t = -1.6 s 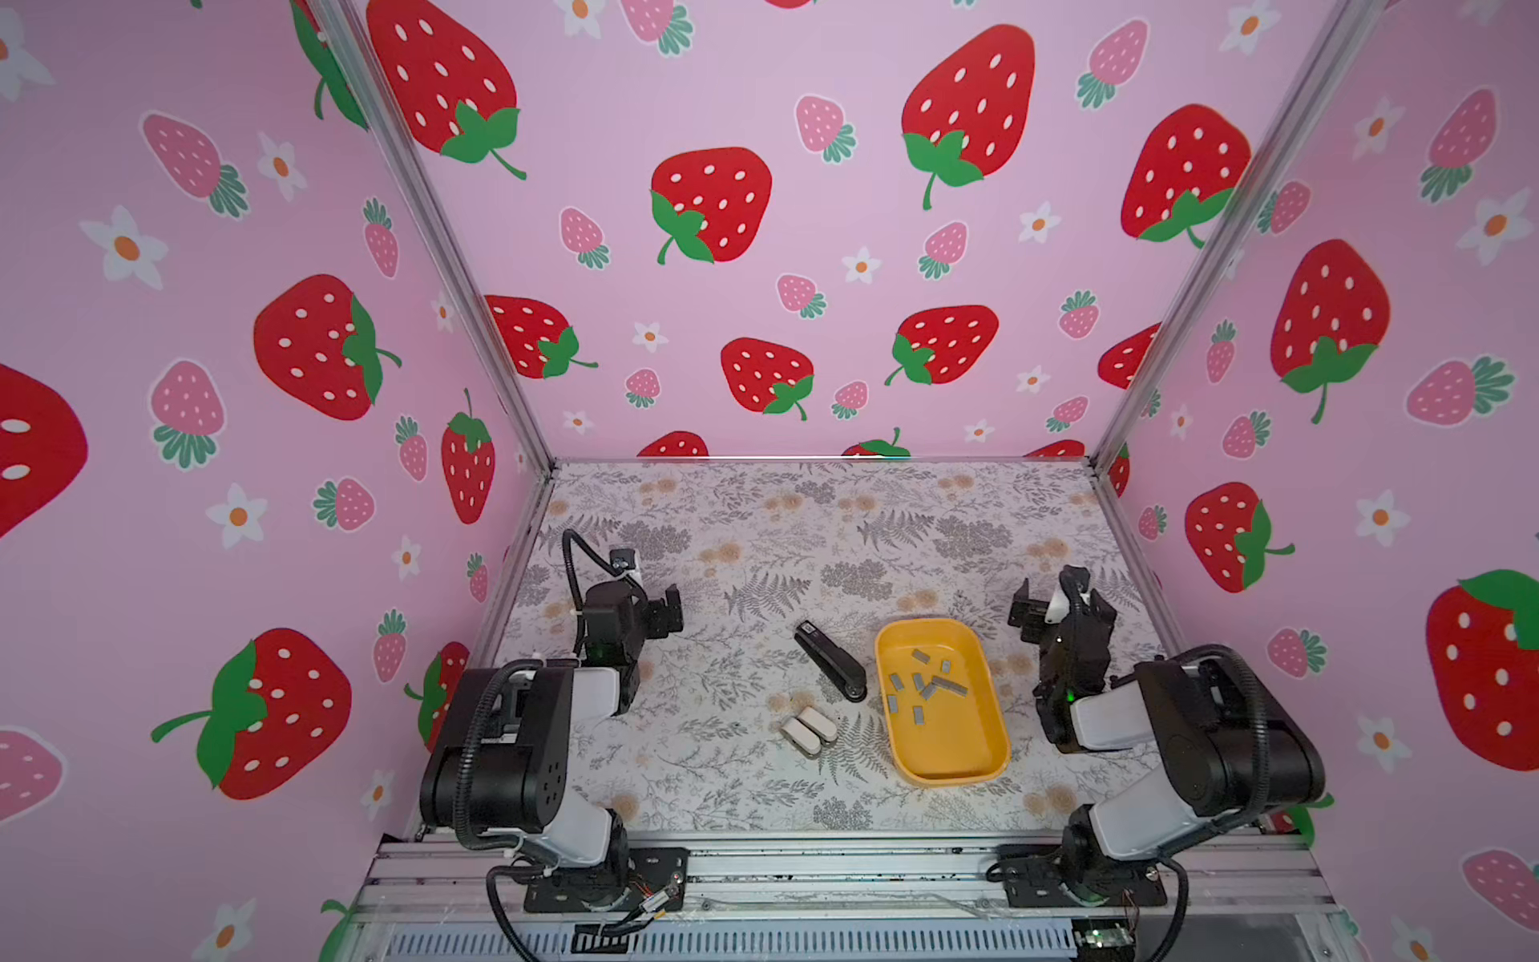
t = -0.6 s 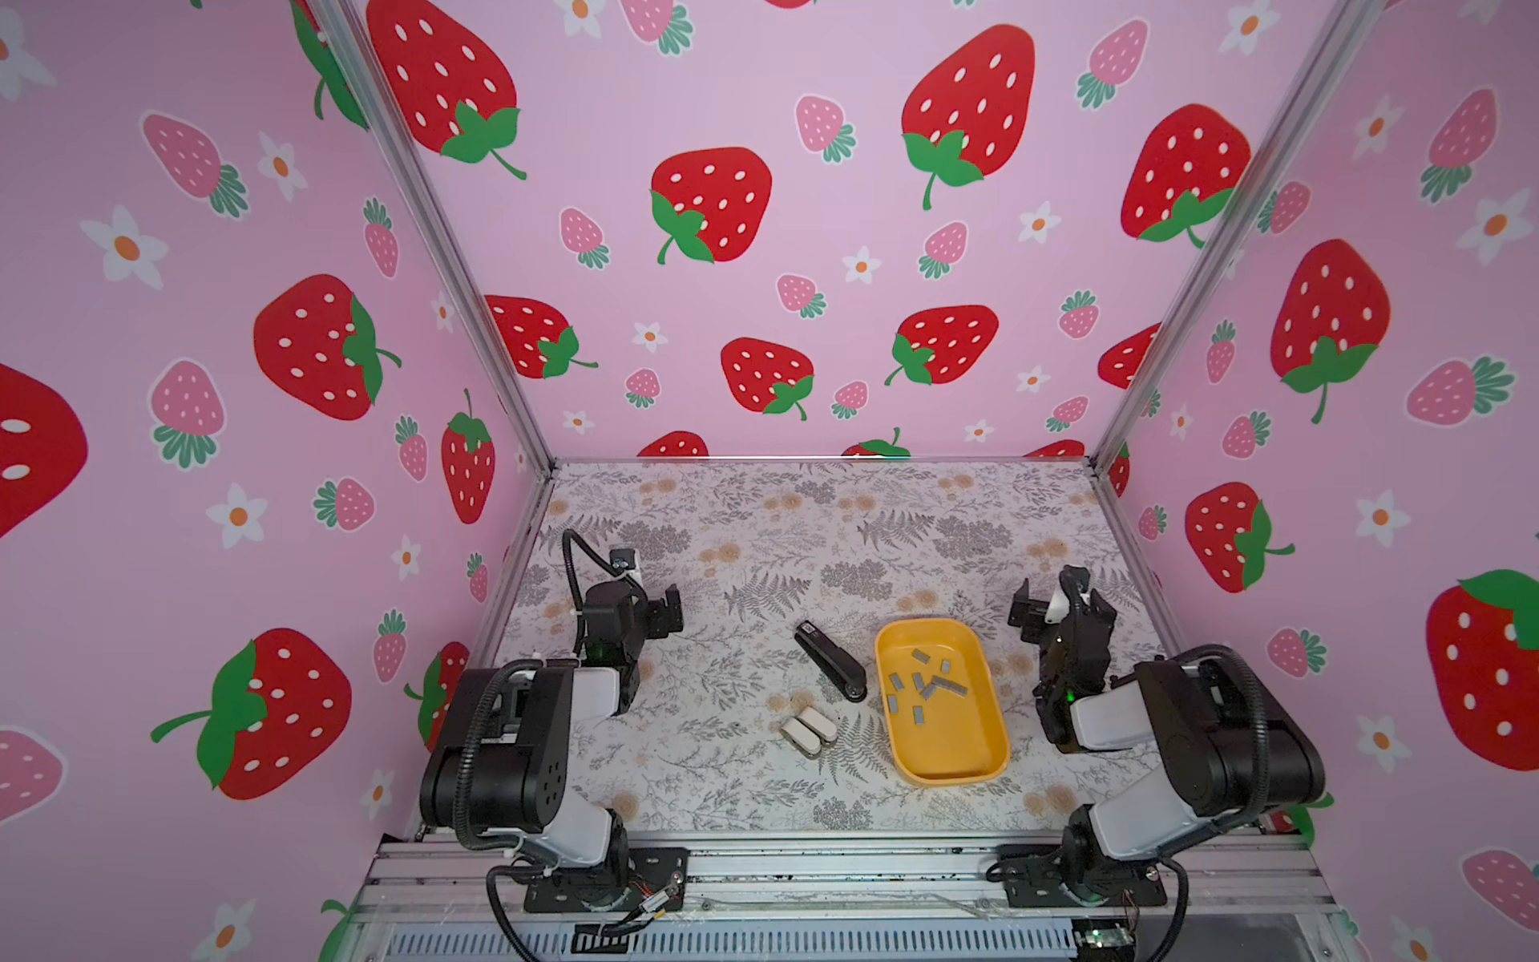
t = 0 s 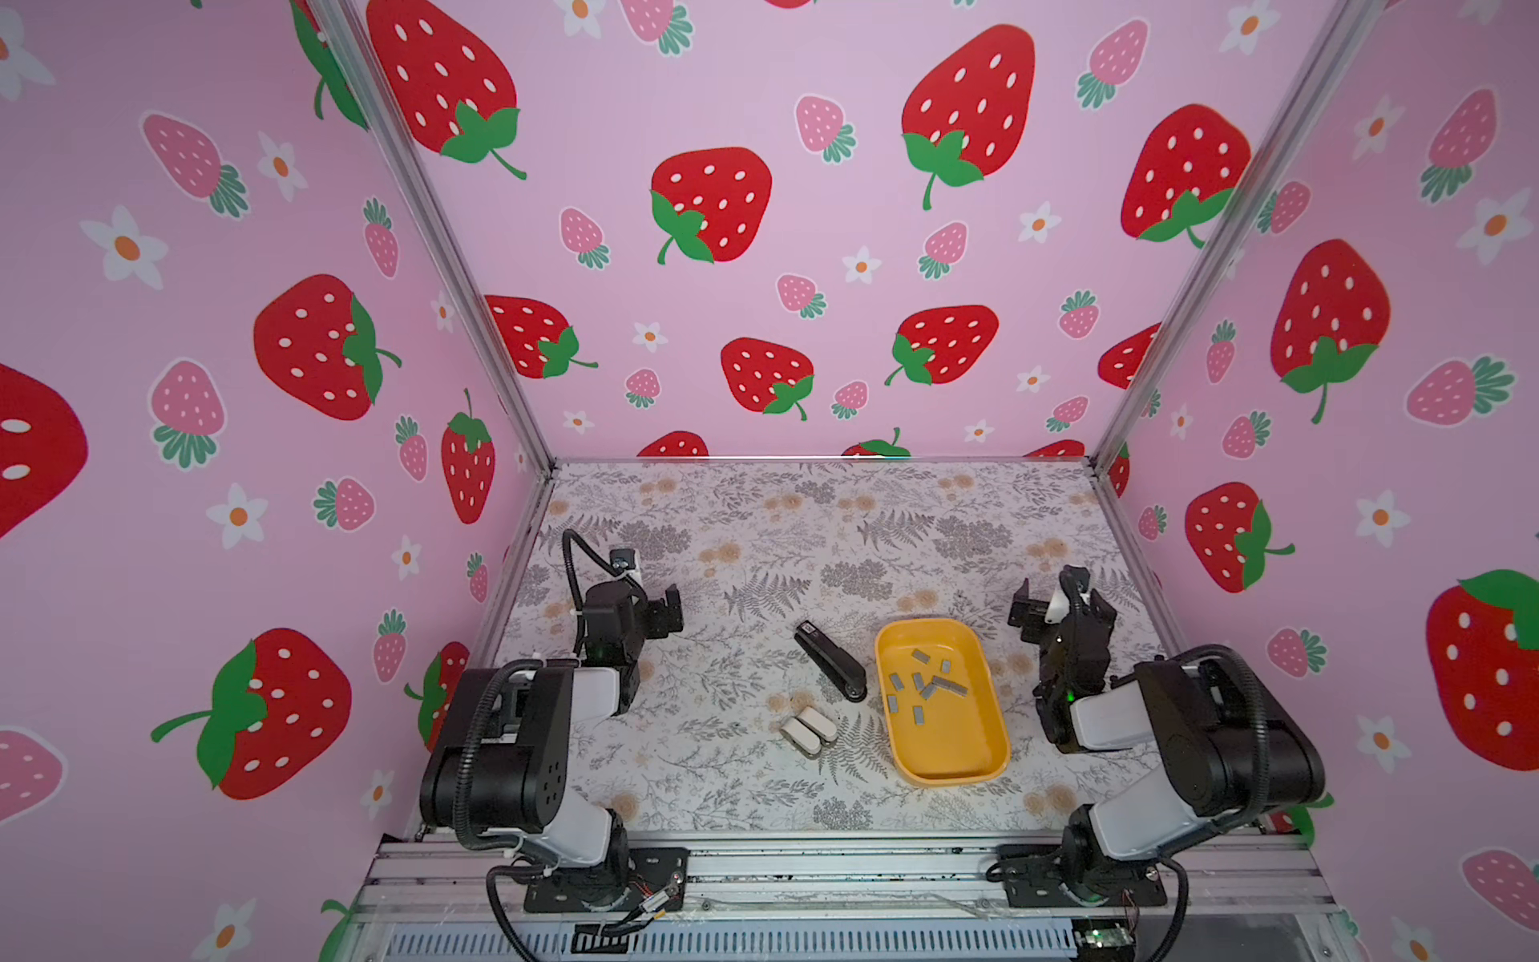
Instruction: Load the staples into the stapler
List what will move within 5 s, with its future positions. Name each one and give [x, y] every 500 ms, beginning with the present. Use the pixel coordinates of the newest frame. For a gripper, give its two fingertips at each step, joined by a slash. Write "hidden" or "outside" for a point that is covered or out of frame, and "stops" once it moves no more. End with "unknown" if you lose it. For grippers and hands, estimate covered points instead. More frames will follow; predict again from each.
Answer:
black stapler: [830, 659] [830, 659] [830, 659] [830, 659] [830, 659] [830, 659] [830, 659] [830, 659] [827, 658] [825, 657] [794, 606]
left gripper: [676, 584]/[681, 625] [709, 546]/[703, 593] [737, 507]/[722, 562] [741, 471]/[723, 532] [803, 512]/[765, 556] [813, 601]/[846, 618] [830, 649]/[810, 678] [839, 654]/[820, 676] [834, 649]/[819, 671] [830, 645]/[818, 666] [806, 601]/[796, 623]
right gripper: [1027, 580]/[1010, 620] [1028, 548]/[1015, 596] [1020, 525]/[1014, 581] [972, 544]/[985, 599] [959, 568]/[969, 620] [971, 570]/[974, 620] [971, 572]/[974, 623] [971, 572]/[974, 623] [977, 575]/[976, 625] [984, 577]/[979, 628] [967, 582]/[971, 633]

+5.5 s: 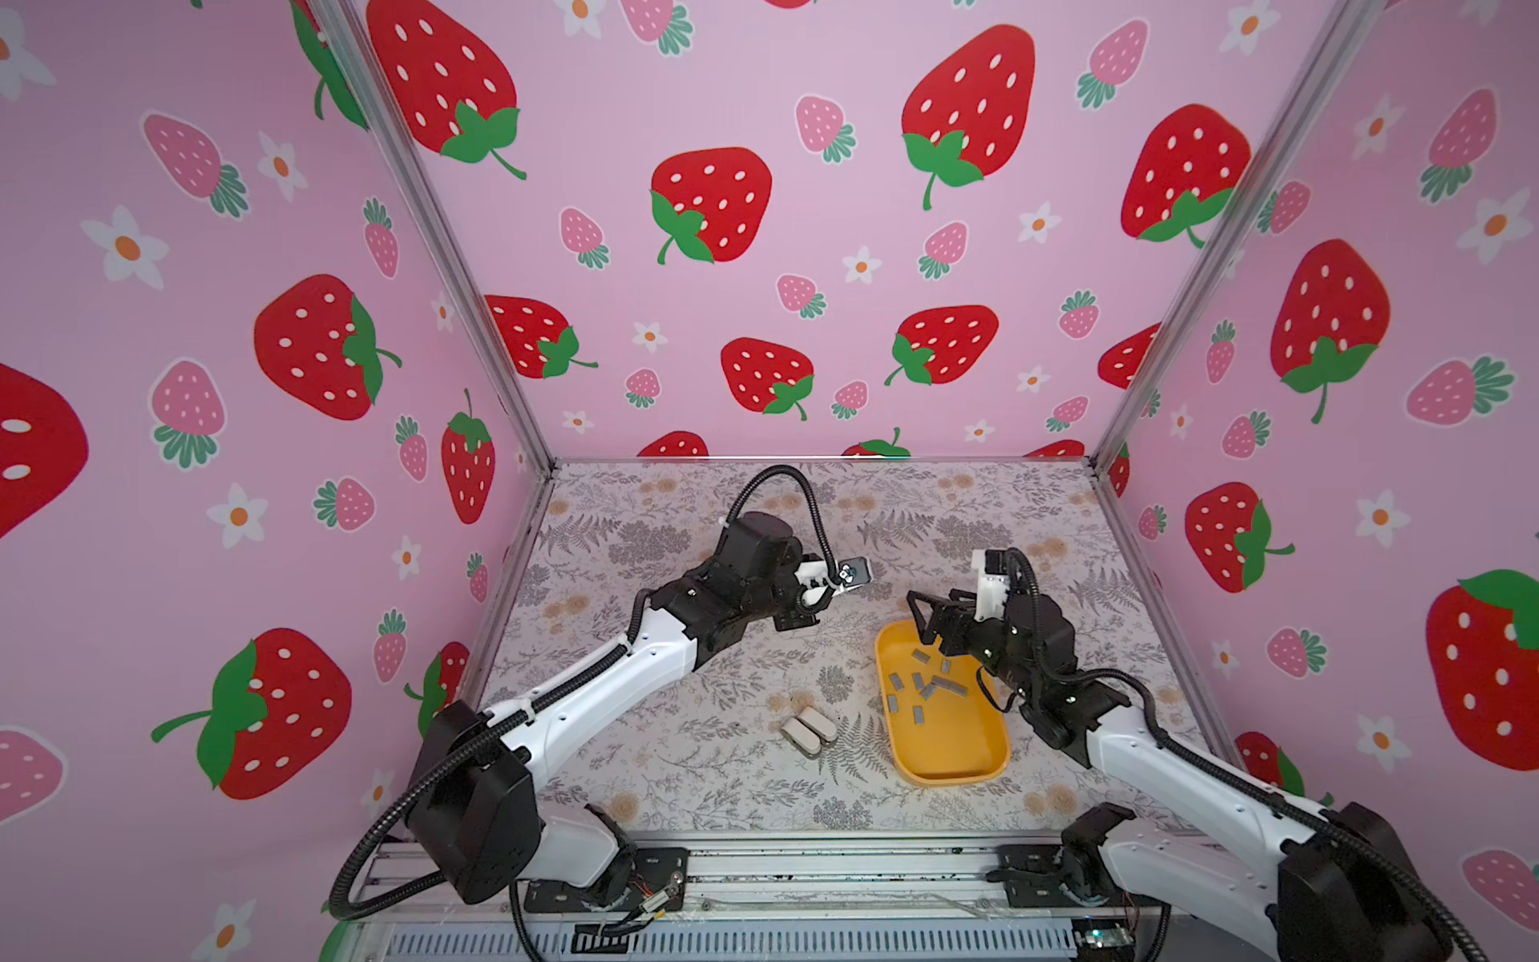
black stapler: [791, 604] [789, 620] [792, 630] [794, 638] [795, 639] [796, 641] [796, 642] [798, 642] [808, 644] stops
left gripper: [806, 599]/[796, 623] [803, 615]/[794, 639] [804, 625]/[794, 649] [806, 633]/[796, 659] [807, 634]/[798, 661] [808, 636]/[798, 662] [808, 637]/[798, 664] [810, 638]/[800, 664] [818, 639]/[811, 666] stops
right gripper: [909, 592]/[923, 642] [925, 580]/[937, 635] [918, 583]/[933, 638] [902, 588]/[918, 641] [888, 596]/[890, 637] [874, 604]/[871, 637] [858, 608]/[864, 640] [847, 610]/[859, 640] [853, 617]/[861, 644] [862, 620]/[868, 646] [870, 622]/[875, 646]

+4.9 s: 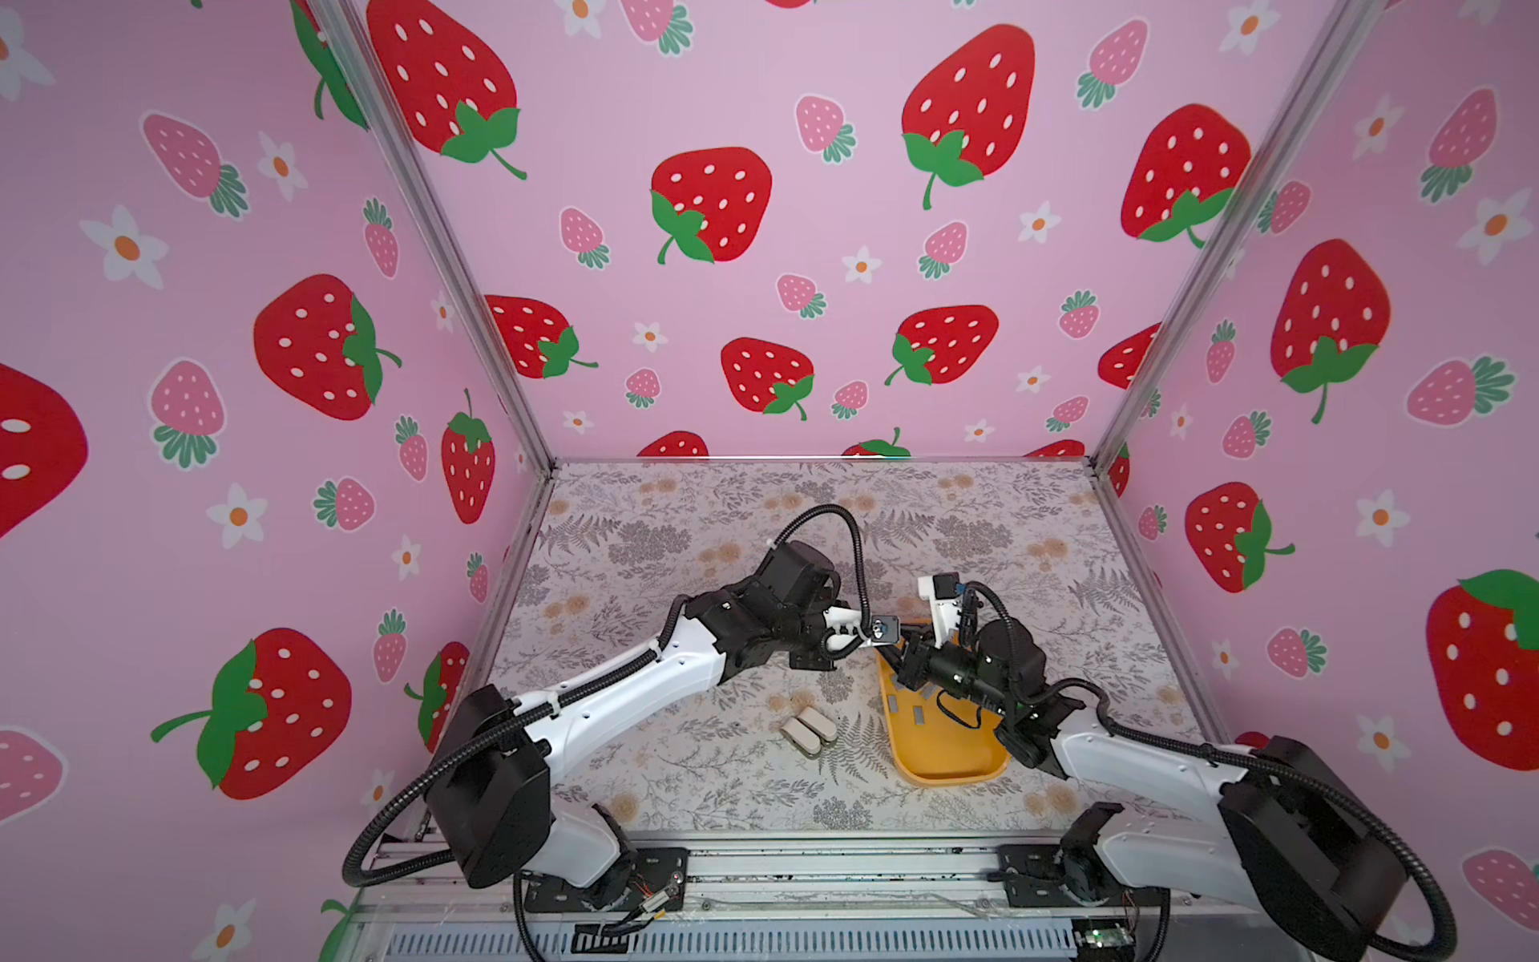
black stapler: [818, 642] [810, 640] [798, 635] [793, 633] [791, 634] [800, 640] [800, 648] [803, 662] [806, 690] stops
left gripper: [827, 637]/[820, 664] [820, 635]/[813, 661] [808, 630]/[801, 657] [800, 628]/[792, 654] [785, 630]/[776, 657] [777, 642]/[769, 669] [771, 652]/[763, 679] [773, 667]/[765, 693] [772, 685]/[765, 712] stops
right gripper: [870, 623]/[875, 647] [866, 618]/[873, 645] [858, 608]/[866, 637] [854, 604]/[861, 633] [855, 595]/[867, 625] [865, 598]/[888, 637] [870, 593]/[899, 642] [925, 600]/[920, 631] [909, 623]/[892, 657] [868, 673]/[863, 709] [854, 671]/[849, 702]

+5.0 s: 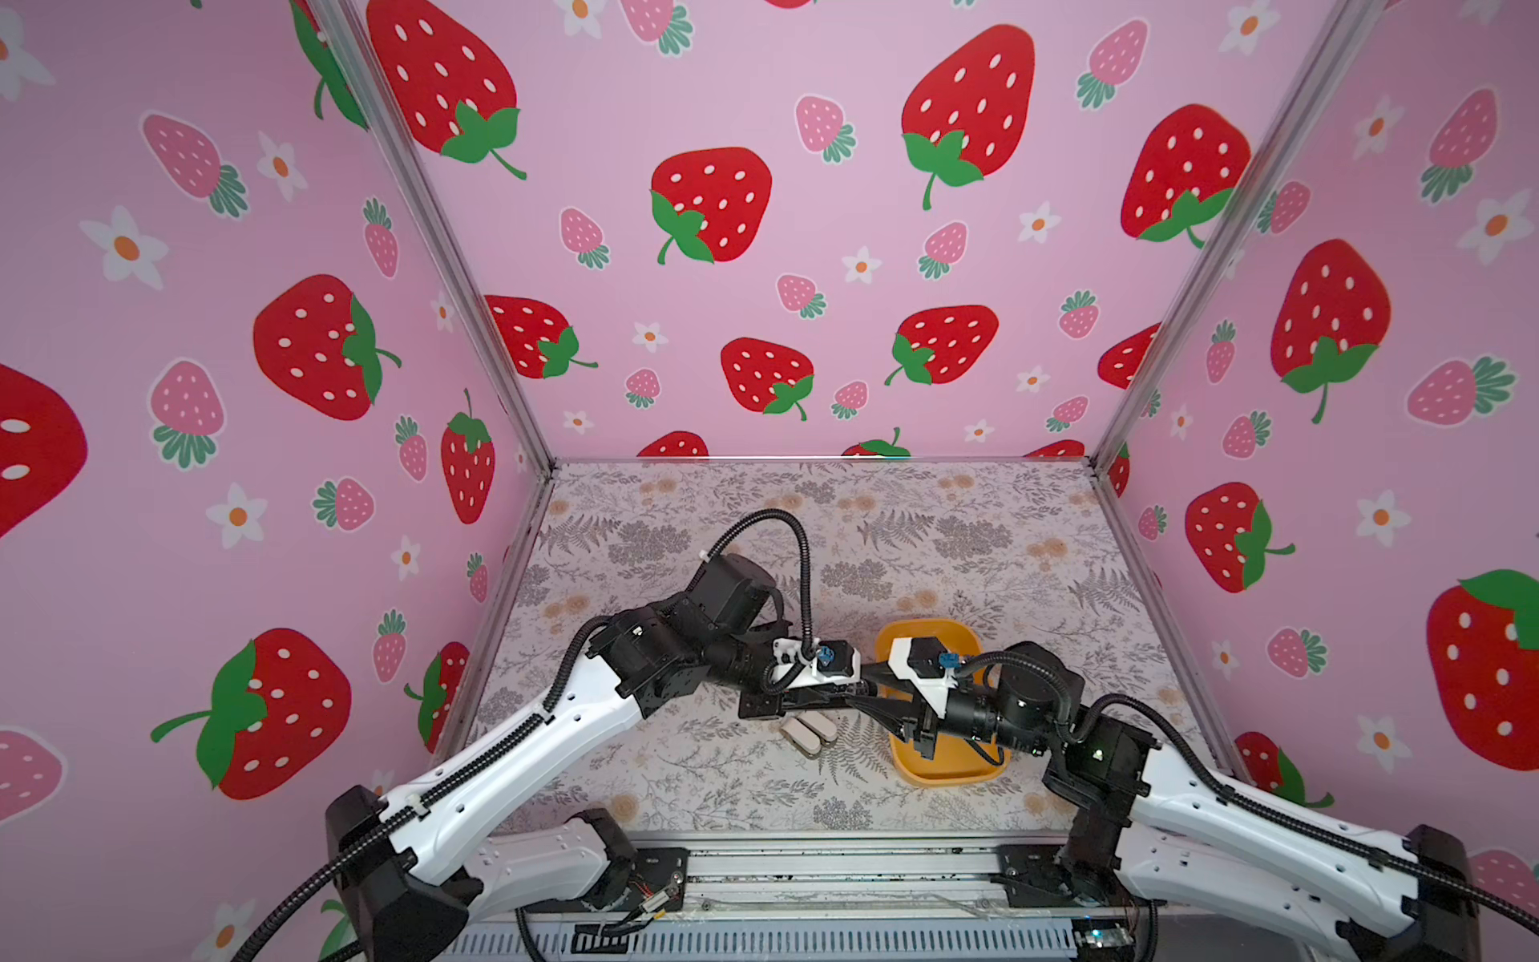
black stapler: [808, 695] [808, 697] [803, 700] [803, 700] [805, 697] [813, 693] [818, 681] [818, 657] [814, 644] [794, 618] [791, 625]
left gripper: [772, 685]/[765, 714] [772, 685]/[765, 714] [765, 688]/[757, 714] [765, 688]/[757, 714] [760, 685]/[751, 709] [803, 659]/[794, 683] [794, 623]/[789, 659] [767, 560]/[726, 611] [715, 553]/[702, 623] [707, 635]/[702, 695] [709, 647]/[702, 705]
right gripper: [854, 671]/[849, 702] [837, 681]/[832, 702] [822, 688]/[818, 707] [808, 690]/[806, 707] [812, 689]/[808, 707] [832, 690]/[827, 709] [856, 688]/[851, 707] [885, 683]/[875, 702] [859, 665]/[847, 683] [825, 645]/[813, 661] [820, 652]/[806, 664]

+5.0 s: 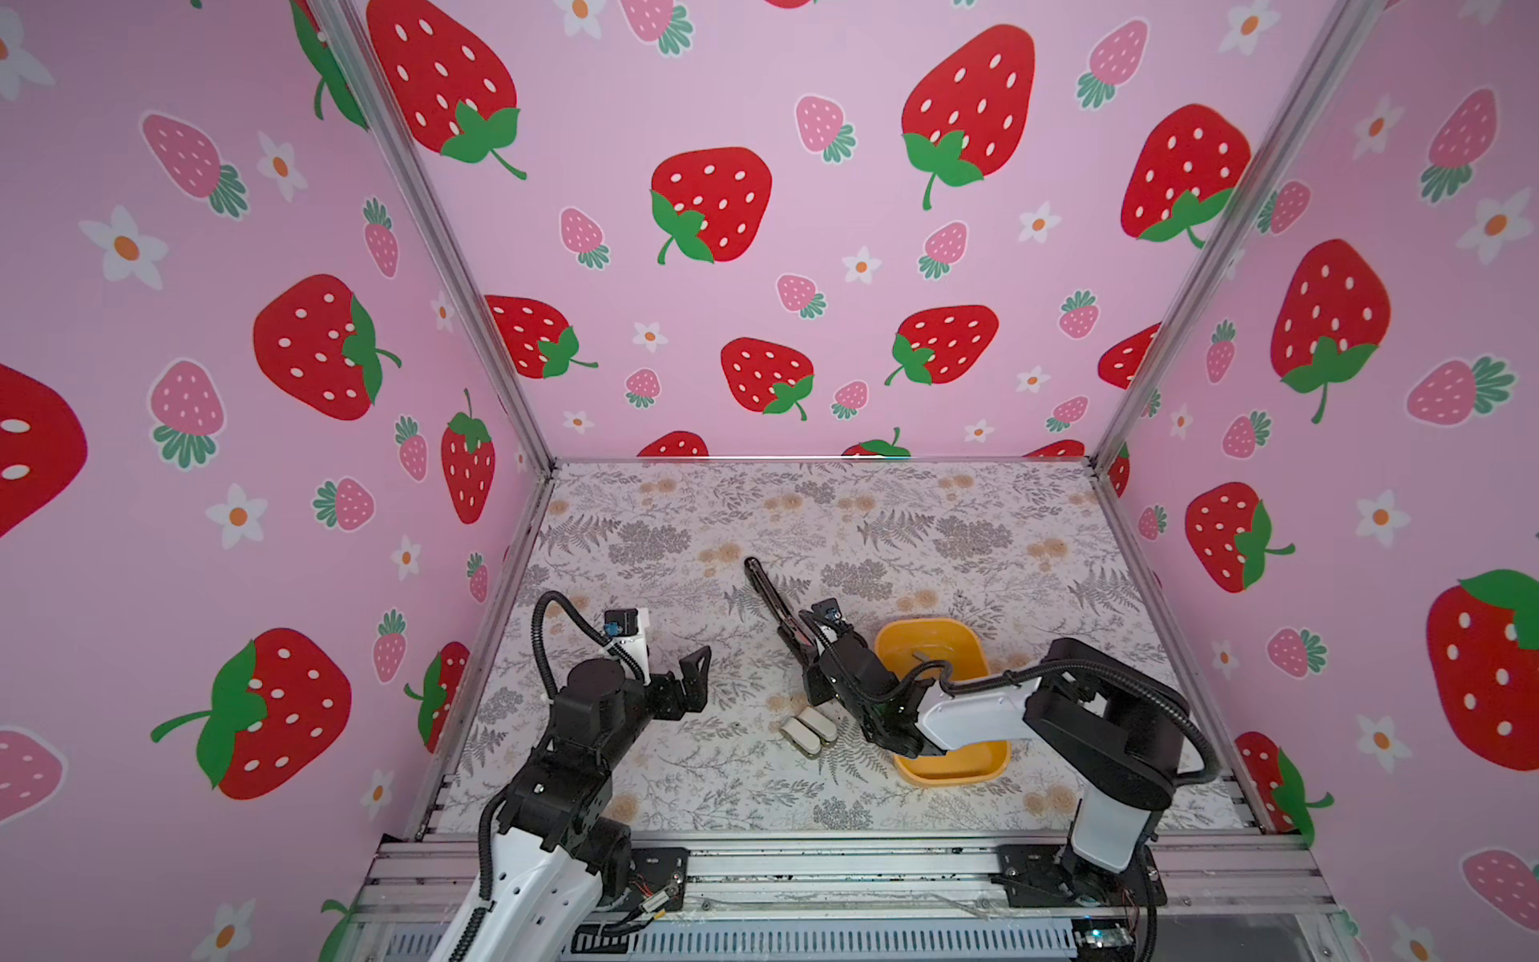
left gripper: [709, 647]/[702, 705] [707, 613]/[700, 678] [733, 541]/[705, 606] [794, 645]/[782, 673] [827, 697]/[808, 717] [830, 712]/[810, 731] stops
right gripper: [820, 652]/[806, 664] [815, 635]/[798, 649] [858, 587]/[870, 637] [928, 587]/[938, 640] [959, 594]/[964, 649] stops

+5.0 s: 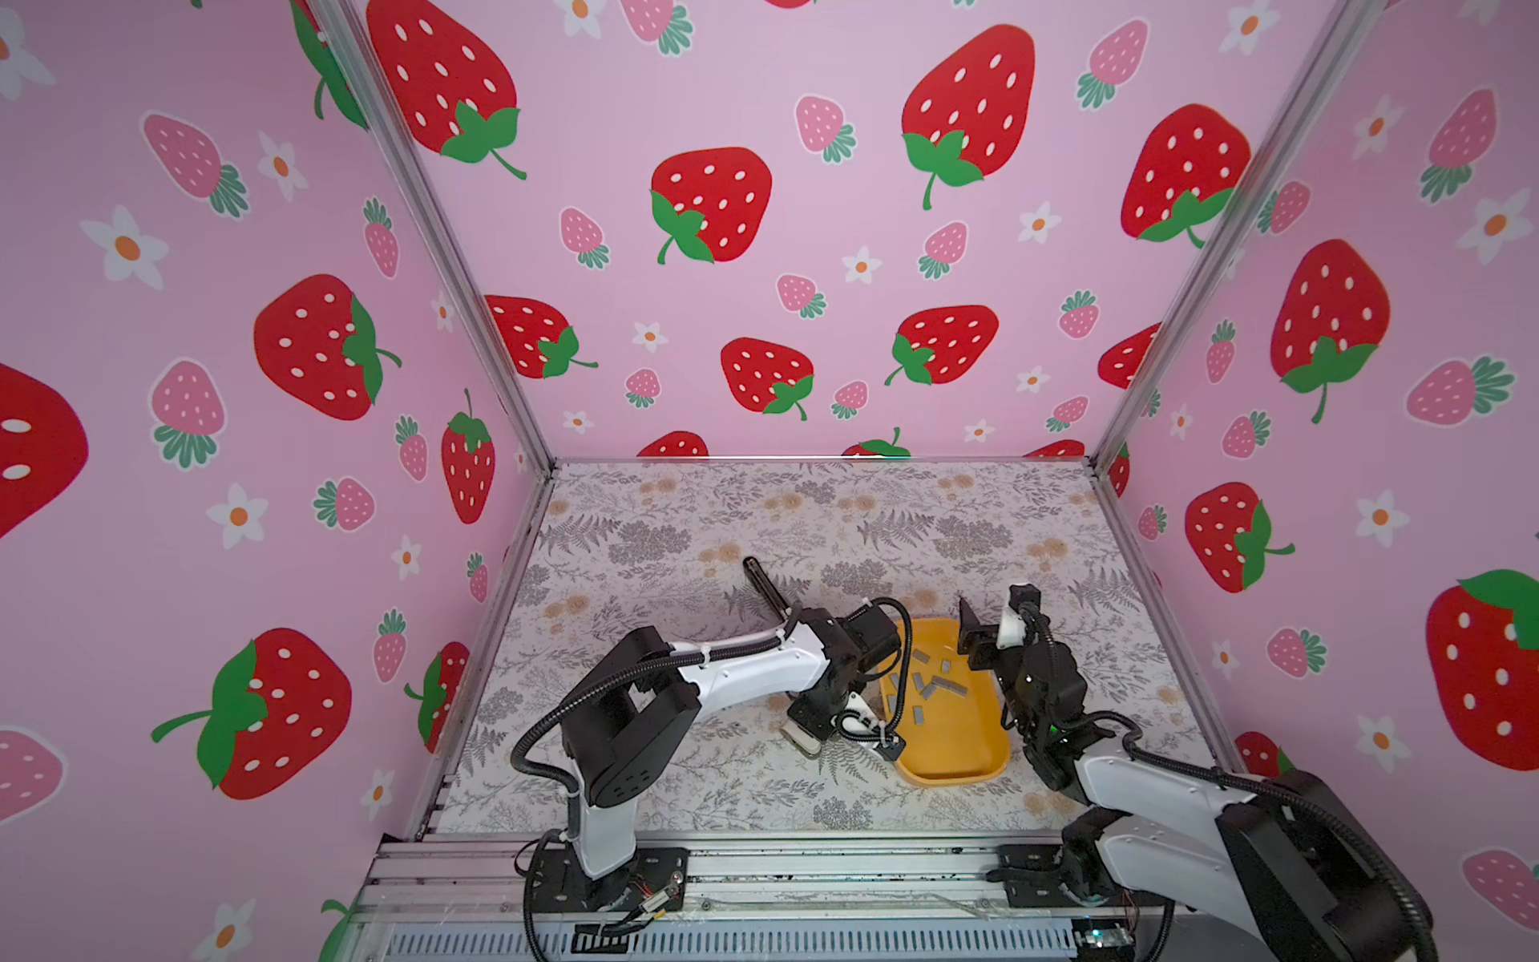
left gripper: [830, 714]/[815, 731] [825, 620]/[815, 647] [838, 598]/[826, 624] [839, 606]/[827, 633] [838, 618]/[825, 644] [841, 626]/[827, 653] [839, 612]/[827, 641] [839, 604]/[827, 633] [841, 612]/[828, 641] stops
right gripper: [962, 596]/[959, 652] [959, 582]/[959, 640] [892, 589]/[874, 624] [870, 598]/[862, 629] [868, 596]/[849, 613] [869, 597]/[852, 611] [885, 601]/[869, 615] [854, 613]/[858, 644] [852, 613]/[858, 638] stops

